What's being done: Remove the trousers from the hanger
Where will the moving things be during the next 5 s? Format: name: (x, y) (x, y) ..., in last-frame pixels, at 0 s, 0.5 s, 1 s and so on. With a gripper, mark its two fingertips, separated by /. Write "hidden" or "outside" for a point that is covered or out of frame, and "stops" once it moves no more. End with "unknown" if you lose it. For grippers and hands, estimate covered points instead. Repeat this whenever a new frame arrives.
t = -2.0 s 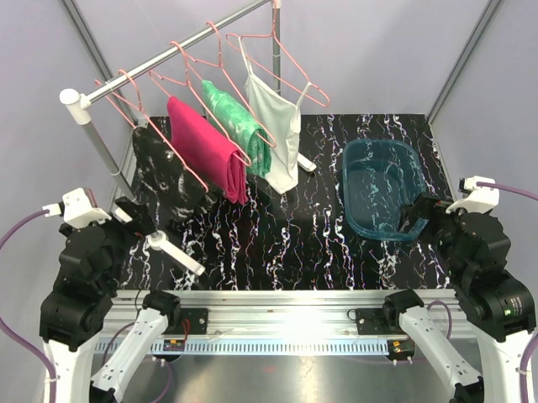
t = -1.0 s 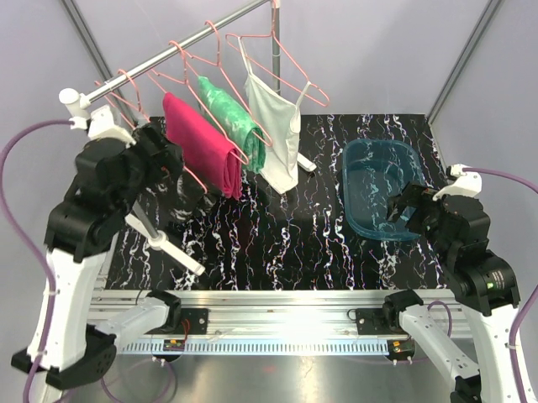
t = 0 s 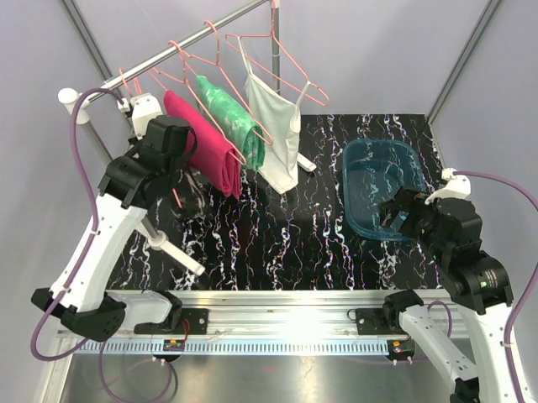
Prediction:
black white-speckled trousers: (171, 172) (165, 180) (174, 189) (171, 220) (190, 255) (211, 274) (259, 219) (332, 204) (330, 189) (319, 172) (313, 161)
pink wire hanger: (152, 139) (135, 126) (141, 140) (141, 169) (172, 201) (209, 221) (262, 174) (324, 152) (333, 140) (322, 123) (317, 115)
robot's left gripper: (158, 151)/(158, 151) (145, 134)/(145, 134) (150, 145)/(150, 145) (153, 176)/(153, 176) (180, 221)/(180, 221) (210, 244)/(210, 244) (260, 184)/(260, 184) (337, 157)/(337, 157) (339, 138)/(339, 138) (329, 112)/(329, 112) (325, 116)/(325, 116)
robot's right gripper: (380, 205)/(412, 213) (377, 205)/(408, 212) (376, 205)/(407, 212) (367, 200)/(398, 203) (338, 204)/(361, 196) (342, 221)/(364, 207) (344, 222)/(365, 201) (344, 229)/(367, 206) (335, 216)/(358, 195) (316, 200)/(339, 176) (319, 184)/(342, 166)

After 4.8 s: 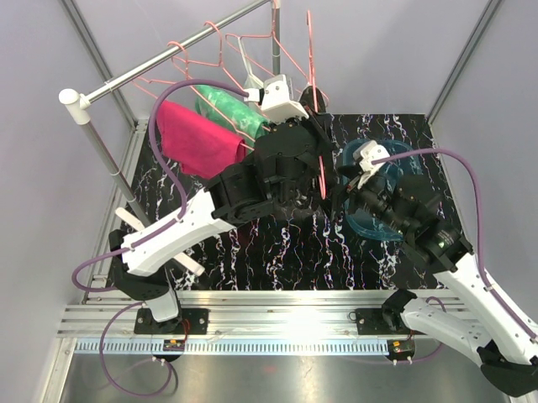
black white-speckled trousers: (313, 161) (313, 161) (313, 161) (315, 159) (315, 154) (325, 147) (348, 146) (381, 138) (408, 167) (413, 193) (403, 197)
pink wire hanger: (316, 113) (318, 117) (319, 120) (320, 121) (319, 120) (312, 125) (315, 142) (310, 177) (289, 198) (264, 208) (250, 213)
robot's left gripper: (327, 114)/(327, 114) (327, 123)/(327, 123) (333, 126)/(333, 126) (334, 128)/(334, 128) (332, 127)/(332, 127) (322, 132)/(322, 132) (318, 149)/(318, 149) (308, 188)/(308, 188) (286, 205)/(286, 205) (256, 219)/(256, 219) (240, 221)/(240, 221)
robot's right gripper: (312, 192)/(338, 170) (315, 179)/(336, 163) (325, 155)/(332, 151) (324, 155)/(338, 146) (320, 144)/(327, 141) (333, 130)/(334, 129) (364, 109)/(365, 108) (404, 81)/(406, 81) (436, 118)/(437, 118) (439, 159)/(440, 159) (415, 163)/(416, 163)

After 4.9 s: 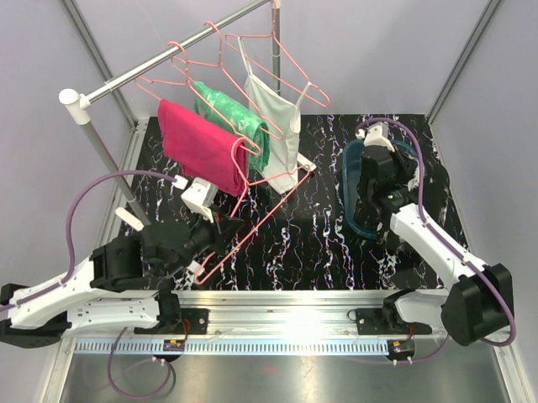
black white-speckled trousers: (403, 198) (398, 192) (390, 189) (389, 191) (388, 194) (387, 194) (384, 191) stops
pink wire hanger: (250, 212) (243, 214) (234, 219) (229, 214) (224, 210) (193, 188) (149, 169) (150, 165) (161, 158) (134, 151) (138, 145)
robot's left gripper: (242, 221)/(242, 221) (233, 221)/(233, 221) (222, 232)/(222, 232) (220, 233)/(220, 233) (215, 224)/(215, 224) (191, 207)/(191, 207) (144, 178)/(144, 178) (151, 176)/(151, 176) (161, 168)/(161, 168) (131, 161)/(131, 161) (134, 152)/(134, 152)
robot's right gripper: (416, 163)/(416, 163) (401, 154)/(401, 154) (374, 159)/(374, 159) (361, 171)/(362, 170) (349, 165)/(371, 169) (385, 177)/(411, 192) (376, 196)/(397, 213) (389, 160)/(414, 177) (388, 155)/(415, 169) (383, 156)/(410, 170) (378, 156)/(404, 170)

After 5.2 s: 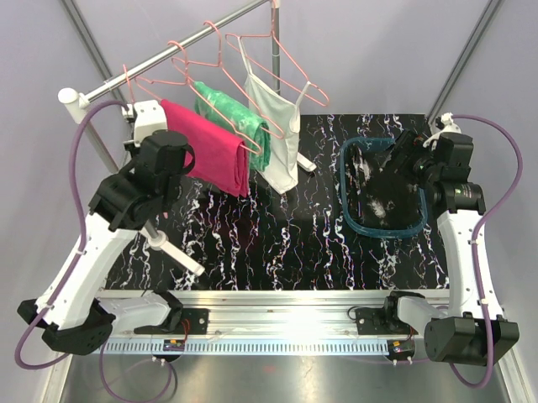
magenta trousers: (205, 148) (204, 148) (205, 149) (206, 149) (206, 149) (205, 148) (208, 149) (210, 159) (210, 168) (210, 172) (206, 195)
pink wire hanger: (146, 143) (151, 144) (172, 134) (160, 132) (160, 125) (160, 127) (153, 140) (154, 140) (152, 142) (157, 138) (156, 137)
pink wire hanger: (195, 102) (197, 104) (197, 106) (197, 105) (197, 103) (197, 104) (200, 107) (194, 107) (190, 99) (192, 106) (201, 137)
robot's left gripper: (148, 154)/(148, 154) (154, 161)/(177, 154) (191, 151)/(218, 149) (196, 118)/(224, 113) (202, 115)/(224, 110) (203, 115)/(215, 112) (205, 117)/(205, 117) (199, 116)/(199, 116) (195, 98)/(195, 98) (182, 103)/(182, 103) (202, 136)/(202, 136)
robot's right gripper: (377, 157)/(402, 170) (376, 157)/(400, 170) (376, 156)/(398, 172) (374, 161)/(396, 176) (369, 168)/(389, 183) (367, 171)/(387, 186) (366, 174)/(386, 189) (364, 174)/(384, 189) (365, 174)/(384, 189) (357, 169)/(375, 174) (329, 168)/(353, 156)

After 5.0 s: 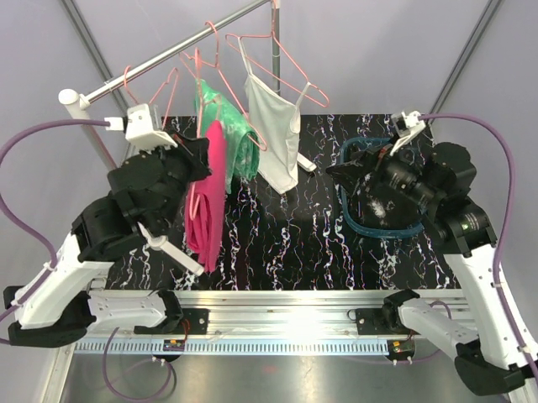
magenta trousers: (206, 196) (248, 210) (229, 206) (236, 203) (229, 198) (227, 193) (230, 189) (232, 186) (237, 188) (289, 152) (368, 135)
pink wire hanger: (202, 139) (228, 164) (223, 161) (218, 159) (211, 158) (208, 157) (209, 158) (209, 161) (205, 179) (206, 194) (205, 202)
green tie-dye trousers: (228, 133) (238, 128) (225, 132) (226, 133) stops
pink wire hanger: (223, 86) (229, 82) (222, 81) stops
robot's left gripper: (205, 139)/(205, 139) (228, 164)/(228, 164) (227, 160)/(227, 160) (222, 160)/(222, 160) (215, 158)/(215, 158) (215, 159)/(215, 159) (215, 159)/(215, 159) (216, 161)/(216, 161) (204, 181)/(204, 181) (205, 203)/(205, 203) (200, 209)/(200, 209)
robot's right gripper: (327, 170)/(350, 157) (265, 234)/(290, 207) (240, 231)/(270, 205) (225, 230)/(254, 204) (229, 219)/(256, 198) (230, 219)/(251, 196) (225, 204)/(242, 188) (231, 187)/(233, 186) (242, 170)/(243, 169) (293, 103)/(296, 102) (400, 94)/(403, 94)

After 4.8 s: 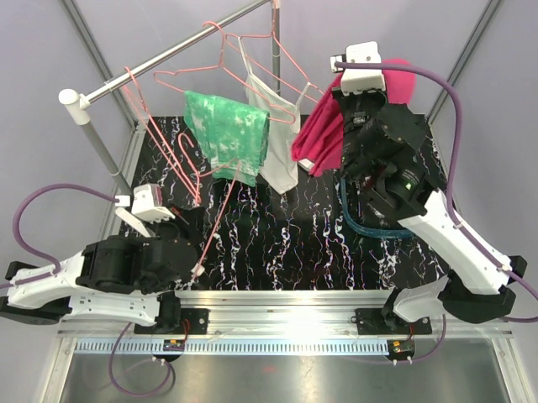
magenta trousers: (350, 118) (404, 167) (416, 194) (398, 191) (387, 185) (383, 184) stops
pink wire hanger: (208, 200) (201, 208) (196, 213) (193, 213) (196, 212) (198, 211) (200, 210) (200, 208) (197, 186) (196, 155) (169, 129)
robot's left gripper: (202, 207)/(202, 207) (192, 211)/(192, 211) (192, 217)/(192, 217) (186, 217)/(186, 217) (190, 216)/(190, 216) (191, 215)/(191, 215) (194, 215)/(194, 215) (193, 214)/(193, 214) (197, 203)/(197, 203) (193, 165)/(193, 165) (174, 140)/(174, 140)
robot's right gripper: (369, 80)/(372, 79) (438, 144)/(440, 144) (432, 165)/(433, 164) (381, 159)/(382, 159) (363, 155)/(365, 155) (356, 167)/(358, 167) (349, 155)/(369, 159) (384, 172)/(405, 184) (379, 175)/(397, 188) (388, 145)/(412, 162) (394, 137)/(419, 152)

